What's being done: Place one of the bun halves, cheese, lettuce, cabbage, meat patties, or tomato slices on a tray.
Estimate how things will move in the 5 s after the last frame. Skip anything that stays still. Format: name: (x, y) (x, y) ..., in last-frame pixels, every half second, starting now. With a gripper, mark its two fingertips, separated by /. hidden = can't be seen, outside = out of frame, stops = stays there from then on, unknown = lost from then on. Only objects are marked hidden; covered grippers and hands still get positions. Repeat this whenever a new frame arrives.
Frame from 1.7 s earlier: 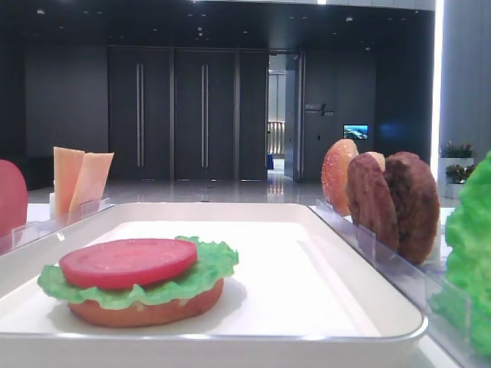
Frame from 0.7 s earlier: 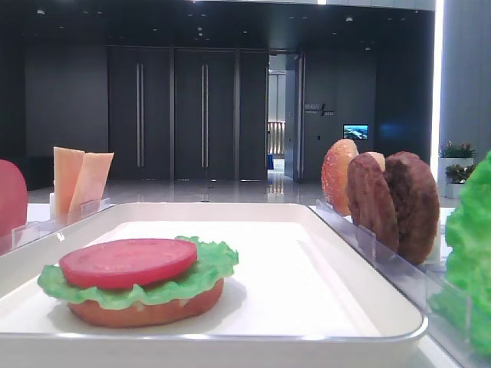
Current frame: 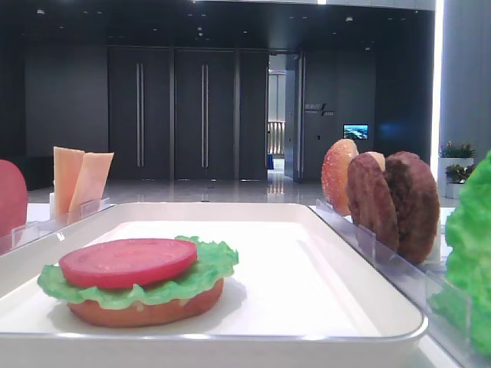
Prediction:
robot's right gripper: outside outside outside outside outside outside outside/(472, 11) (357, 59)/(413, 68) (310, 82)/(365, 91) (308, 126)/(363, 132) (313, 152)/(367, 156)

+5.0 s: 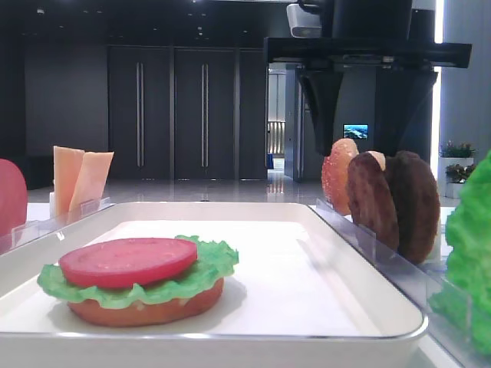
brown meat patty: (373, 204) (373, 204) (373, 204) (374, 204) (375, 204) (378, 196) (383, 179) (388, 163) (330, 108) (209, 78) (125, 103)
robot's right gripper: (313, 152)/(367, 155) (309, 150)/(363, 155) (310, 177)/(363, 180) (317, 179)/(365, 180) (336, 181)/(363, 181) (349, 182)/(364, 181) (354, 179)/(370, 179) (362, 128)/(378, 128) (306, 49)/(322, 54) outside/(183, 8) (67, 5)/(85, 23)

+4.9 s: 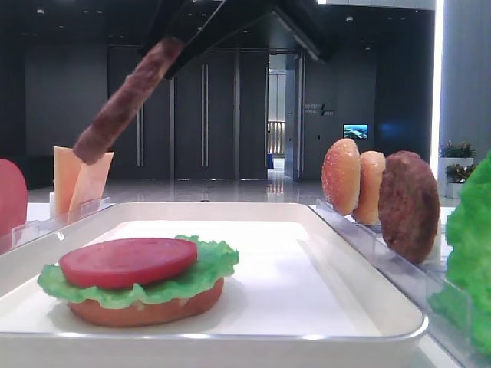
brown meat patty: (128, 100) (108, 120) (92, 151) (110, 173) (123, 178) (122, 182) (118, 204) (119, 208) (122, 209) (134, 221) (144, 237)
robot's right gripper: (85, 11)/(103, 28) outside/(92, 15) (68, 64)/(83, 82) (93, 98)/(107, 114) (102, 102)/(116, 118) (102, 102)/(115, 118) (96, 132)/(109, 148) (101, 133)/(114, 148) (95, 127)/(120, 155) (89, 120)/(140, 177) (112, 130)/(166, 181)

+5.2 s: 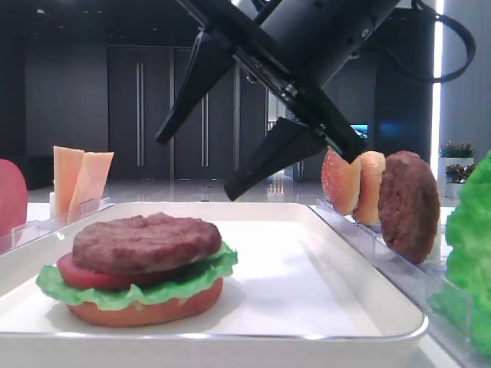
robot's right gripper: (126, 120)/(180, 170) (167, 92)/(223, 136) (256, 55)/(313, 85) (397, 76)/(454, 89) outside outside outside stops

